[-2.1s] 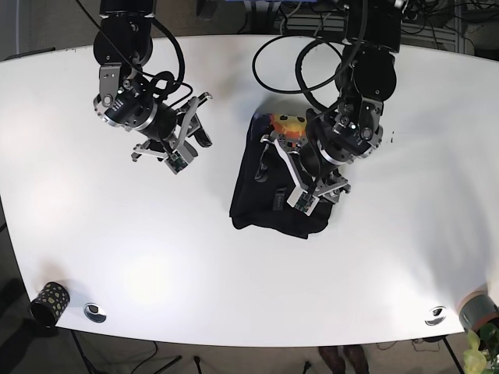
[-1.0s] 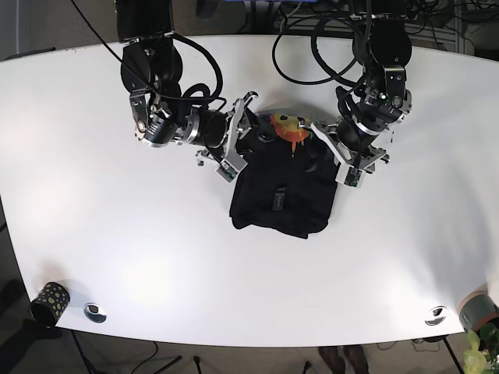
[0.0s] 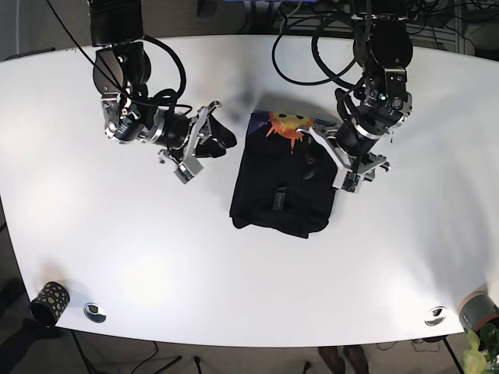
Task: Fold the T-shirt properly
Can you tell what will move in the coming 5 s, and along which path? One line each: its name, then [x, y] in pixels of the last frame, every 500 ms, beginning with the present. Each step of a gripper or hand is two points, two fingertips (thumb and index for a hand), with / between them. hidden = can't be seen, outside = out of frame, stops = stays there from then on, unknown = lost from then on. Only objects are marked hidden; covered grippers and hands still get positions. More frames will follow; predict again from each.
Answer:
black T-shirt with sun print: [285, 175] [308, 177] [330, 178] [366, 176] [455, 158] [479, 149] [485, 143] stops
robot's left gripper: [333, 187]/[309, 177] [317, 202]/[272, 190] [303, 186]/[264, 172] [385, 183]/[349, 171] [480, 163]/[447, 152] outside/[493, 138] outside/[484, 176] [444, 202]/[405, 193] [399, 149]/[355, 137] [396, 83]/[355, 73] [395, 28]/[354, 21]
robot's right gripper: [232, 144]/[222, 151] [217, 147]/[207, 154] [218, 146]/[208, 153] [209, 153]/[199, 159] [210, 158]/[200, 166] [210, 160]/[200, 167] [203, 171]/[192, 179] [169, 180]/[156, 185] [151, 153]/[138, 157] [153, 104]/[140, 109] [148, 45]/[135, 49]

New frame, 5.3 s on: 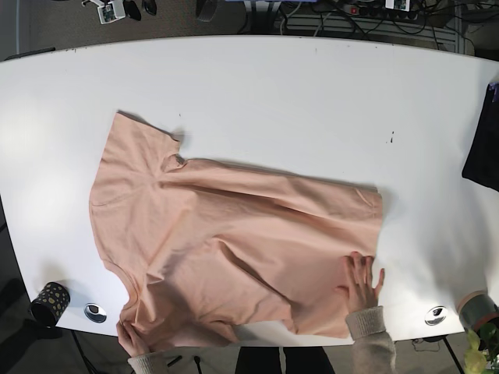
peach T-shirt: [225, 242] [243, 245] [256, 221] [259, 202] stops
hand on the left: [144, 340]/[126, 322] [165, 259]/[152, 236] [186, 171]/[171, 144] [196, 182]/[169, 157] [192, 283]/[165, 260] [211, 311]/[192, 284] [221, 339]/[208, 321] [239, 372]/[232, 369] outside outside outside
hand on the right: [337, 289]/[345, 257] [349, 249]/[366, 222] [366, 201]/[386, 177] [359, 229]/[382, 207] [363, 299]/[383, 279] [369, 313]/[383, 293] [417, 260]/[429, 231] [479, 182]/[491, 139] outside outside outside
robot's left gripper: [393, 5]/outside outside outside [359, 1]/[329, 0] outside outside [385, 4]/outside [399, 13]/[359, 9] [415, 53]/[376, 52] [418, 82]/[378, 81] [415, 98]/[375, 97]
robot's right gripper: [149, 16]/[136, 20] outside outside [191, 1]/[180, 3] outside outside outside [152, 0]/[139, 4] [151, 49]/[138, 53] [149, 72]/[127, 78] [153, 70]/[136, 71]

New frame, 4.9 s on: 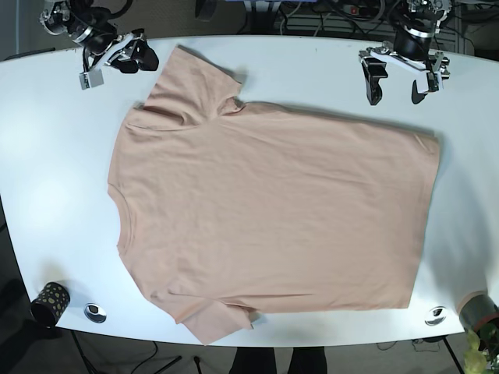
peach T-shirt: [259, 206] [259, 206] [259, 206] [259, 206] [259, 206] [259, 206] [259, 206] [260, 204] [264, 194] [272, 168] [275, 163]
robot's left gripper: [415, 97]/[375, 96] [409, 106]/[369, 102] [423, 111]/[383, 109] [456, 121]/[419, 131] [465, 121]/[435, 136] [449, 140]/[419, 151] [422, 148]/[404, 152] [413, 145]/[410, 145] [414, 128]/[413, 128] [418, 84]/[418, 84] [403, 93]/[402, 93]
robot's right gripper: [151, 69]/[133, 71] [183, 63]/[168, 65] [193, 72]/[178, 74] [185, 75]/[184, 75] [184, 75]/[184, 75] [183, 78]/[183, 78] [183, 78]/[183, 78] [183, 80]/[182, 80] [179, 73]/[178, 73] [172, 44]/[172, 44] [166, 66]/[165, 66]

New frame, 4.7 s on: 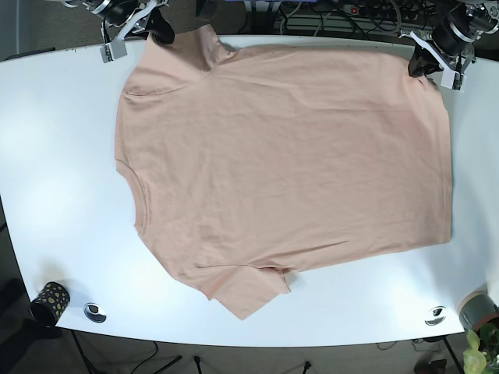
peach T-shirt: [275, 157] [274, 168] [279, 182] [282, 189] [285, 196] [287, 201] stops
robot's left gripper: [415, 74]/[414, 74] [401, 107]/[400, 107] [408, 136]/[408, 135] [414, 86]/[414, 86] [426, 138]/[425, 138] [434, 154]/[433, 154] [437, 169]/[430, 171] [449, 188]/[425, 188] [461, 175]/[434, 170] [450, 159]/[424, 155] [434, 160]/[432, 160]
robot's right gripper: [167, 42]/[166, 42] [164, 84]/[164, 84] [162, 127]/[161, 127] [159, 159]/[159, 159] [171, 178]/[170, 179] [170, 199]/[169, 199] [181, 203]/[180, 203] [179, 204]/[154, 210] [146, 166]/[119, 173] [148, 147]/[122, 153] [141, 153]/[137, 154]

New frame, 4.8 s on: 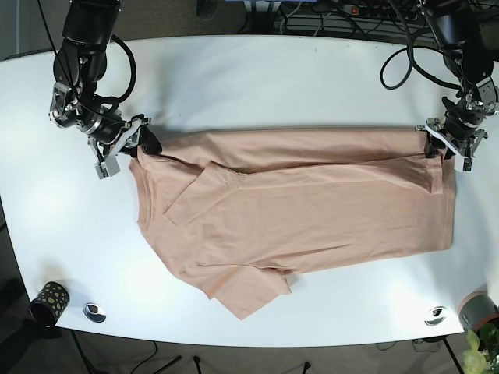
peach T-shirt: [286, 203] [284, 201] [287, 194] [290, 191] [292, 190] [292, 189] [292, 189] [290, 185] [288, 180] [285, 175] [284, 159]
robot's left gripper: [444, 160]/[429, 159] [433, 153]/[431, 152] [429, 129]/[427, 128] [436, 122]/[434, 121] [438, 125]/[431, 122] [434, 119]/[427, 117] [447, 114]/[435, 110] [452, 114]/[430, 109] [440, 113]/[434, 112] [438, 107]/[437, 106] [442, 86]/[441, 85]
robot's right gripper: [152, 151]/[139, 154] [132, 154]/[128, 156] [120, 129]/[115, 130] [124, 125]/[104, 132] [153, 139]/[127, 148] [136, 152]/[128, 154] [135, 152]/[133, 153] [135, 153]/[132, 153] [135, 153]/[132, 153] [123, 136]/[121, 137] [118, 83]/[115, 84]

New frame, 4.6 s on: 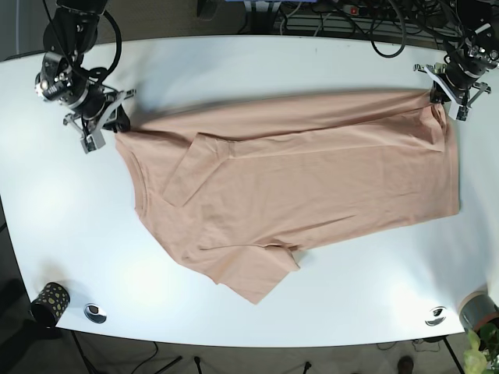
peach T-shirt: [285, 174] [284, 156] [283, 138] [283, 127] stops
robot's left gripper: [438, 103]/[437, 102] [444, 81]/[442, 81] [452, 78]/[448, 77] [457, 93]/[440, 87] [457, 97]/[440, 91] [454, 93]/[438, 88] [437, 94]/[435, 94] [441, 106]/[439, 105] [462, 118]/[447, 113] [457, 115]/[435, 106] [451, 99]/[430, 92]
robot's right gripper: [124, 125]/[122, 126] [120, 74]/[117, 75] [128, 57]/[114, 60] [128, 64]/[98, 69] [135, 79]/[105, 86] [145, 82]/[115, 90] stops

